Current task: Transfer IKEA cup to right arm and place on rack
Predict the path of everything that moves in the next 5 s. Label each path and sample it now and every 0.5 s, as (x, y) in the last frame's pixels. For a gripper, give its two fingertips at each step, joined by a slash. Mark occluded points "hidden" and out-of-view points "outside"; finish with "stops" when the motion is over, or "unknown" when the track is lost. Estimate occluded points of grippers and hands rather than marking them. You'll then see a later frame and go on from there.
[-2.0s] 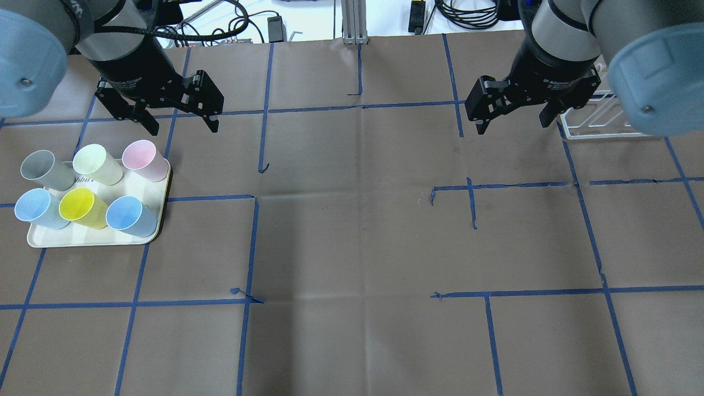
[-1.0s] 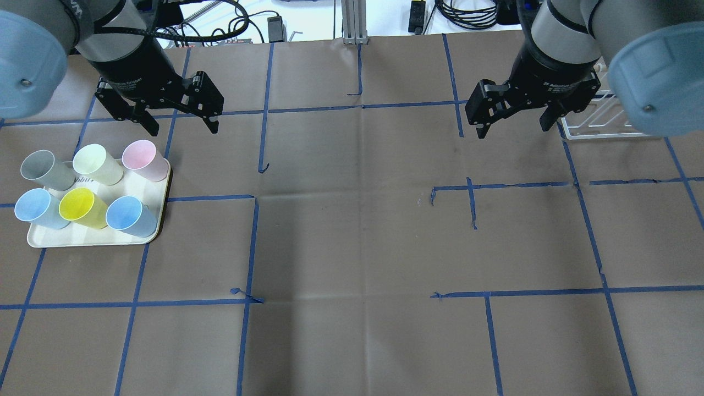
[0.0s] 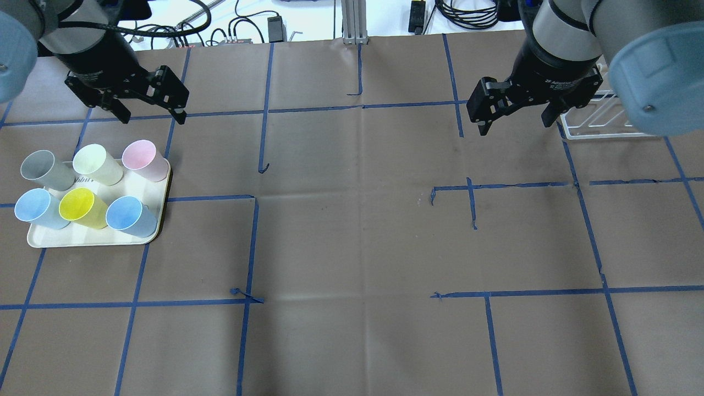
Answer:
pink cup: (145, 161) (145, 161) (145, 161) (145, 161) (145, 161) (145, 161) (145, 161) (145, 161) (139, 157) (129, 150) (135, 126)
robot's left gripper: (129, 120)/(180, 120) (82, 120)/(129, 121) (81, 122)/(125, 121) (105, 129)/(147, 126) (125, 144)/(164, 142) (137, 157)/(174, 156) (138, 159)/(174, 159) (143, 160)/(170, 160) (149, 158)/(150, 158) (141, 147)/(142, 148) (132, 125)/(133, 125)

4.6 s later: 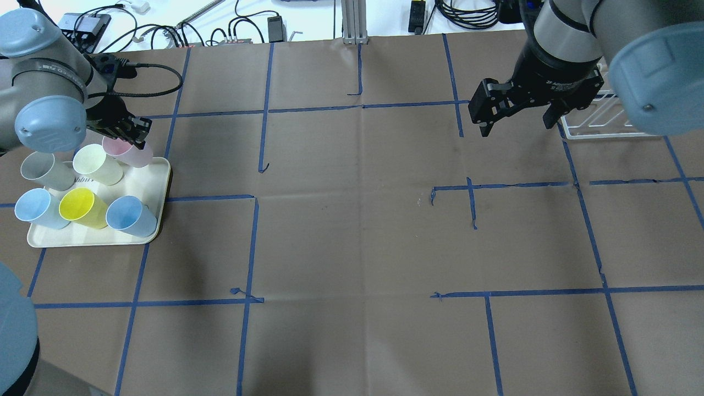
pink cup: (128, 148) (136, 122) (145, 96) (182, 80) (232, 70) (276, 66) (315, 70) (348, 75) (351, 88) stops
robot's left gripper: (140, 146)/(141, 146) (129, 119)/(130, 119) (142, 91)/(143, 91) (191, 63)/(192, 63) (236, 60)/(236, 60) (277, 73)/(277, 74) (318, 82)/(319, 82) (348, 95)/(348, 96) (349, 106)/(350, 107) stops
robot's right gripper: (484, 132)/(542, 126) (484, 132)/(542, 125) (484, 130)/(542, 124) (484, 130)/(542, 123) (482, 129)/(540, 123) (471, 121)/(527, 116) (449, 110)/(502, 111) (423, 104)/(470, 119) (396, 84)/(429, 122) (382, 62)/(404, 110) (394, 71)/(408, 119)

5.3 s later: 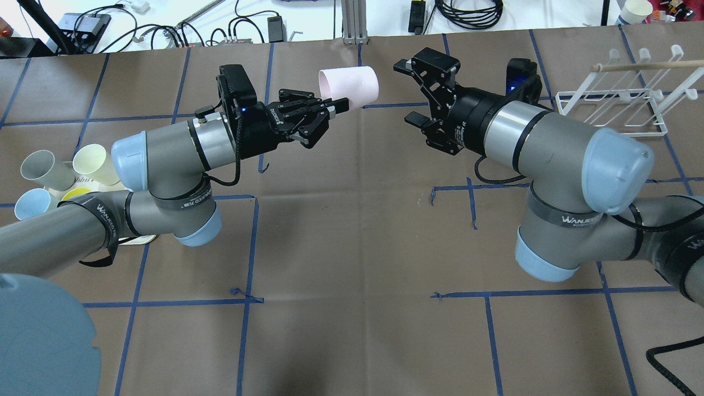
robot's right gripper: (398, 66)/(407, 114) (394, 75)/(399, 121) (395, 75)/(400, 120) (379, 61)/(381, 109) (366, 63)/(369, 109) (367, 59)/(370, 105) (360, 62)/(363, 108) (354, 61)/(356, 107) stops

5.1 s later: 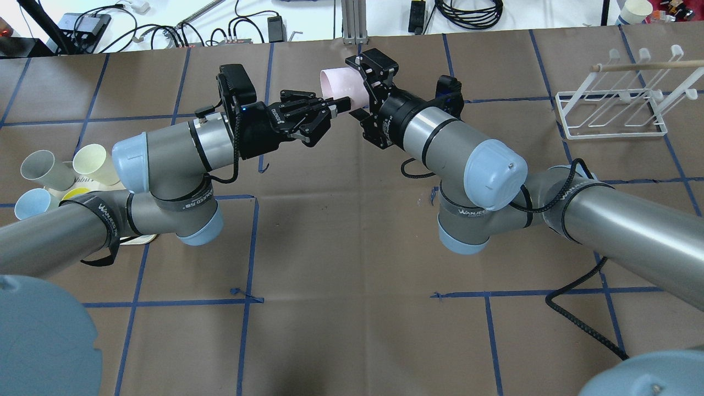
pink cup: (350, 87) (350, 86) (349, 85) (348, 84) (358, 76) (400, 53) (442, 31) (508, 19) (575, 8) (625, 0) (636, 1)
robot's left gripper: (349, 101)/(350, 101) (349, 100)/(350, 101) (348, 96)/(351, 100) (339, 89)/(354, 106) (325, 82)/(346, 102) (291, 68)/(314, 78) (255, 74)/(286, 70) (221, 110)/(258, 100) (202, 131)/(247, 124) (182, 133)/(232, 128) (164, 147)/(218, 143)
robot's right gripper: (351, 61)/(352, 107) (349, 59)/(351, 103) (348, 59)/(349, 98) (347, 60)/(347, 96) (348, 54)/(349, 89) (381, 24)/(385, 59) (439, 4)/(456, 26) (499, 2)/(527, 9) (564, 4)/(597, 0) outside (609, 5)/(642, 1)

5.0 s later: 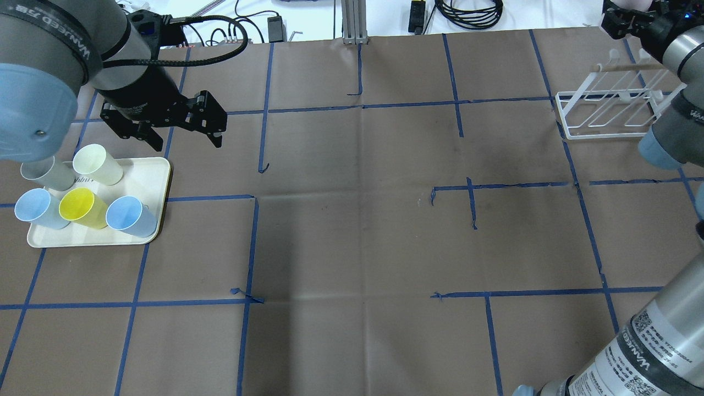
pink cup: (636, 1) (642, 8) (638, 15) (631, 25) (625, 32) (606, 62) stops
robot's left gripper: (164, 147)/(218, 143) (161, 150)/(215, 146) (157, 151)/(212, 147) (158, 152)/(213, 147) (159, 153)/(214, 148) (159, 153)/(214, 149) (159, 155)/(213, 151) (128, 178)/(180, 176) (82, 208)/(131, 206) (78, 200)/(124, 200) (101, 199)/(142, 198)
robot's right gripper: (609, 5)/(642, 1) (618, 15)/(651, 10) (614, 23)/(646, 18) (608, 31)/(639, 27) (604, 36)/(634, 33) (601, 36)/(641, 31) (602, 34)/(643, 29) (614, 11)/(657, 7) outside outside outside

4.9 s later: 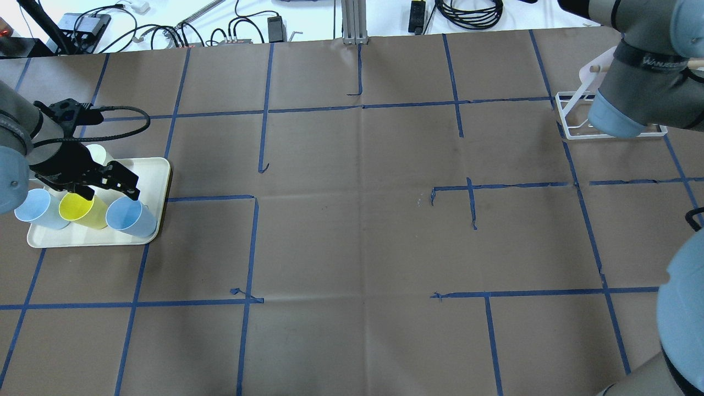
blue cup: (131, 217) (131, 217) (131, 217) (131, 217) (124, 211) (115, 200) (92, 162) (101, 123) (147, 91) (176, 75) (206, 59)
robot's left gripper: (95, 196)/(136, 196) (116, 211)/(155, 210) (124, 217)/(162, 217) (125, 216)/(160, 216) (141, 219)/(149, 219) (125, 197)/(126, 197) (89, 156)/(90, 156) (111, 116)/(112, 116) (153, 83)/(154, 83) (179, 64)/(180, 64) (208, 64)/(209, 64)
robot's right gripper: outside outside outside outside outside/(448, 15) outside/(436, 25) outside/(433, 23) outside/(433, 21) outside/(433, 21) outside/(433, 23) outside/(426, 22)

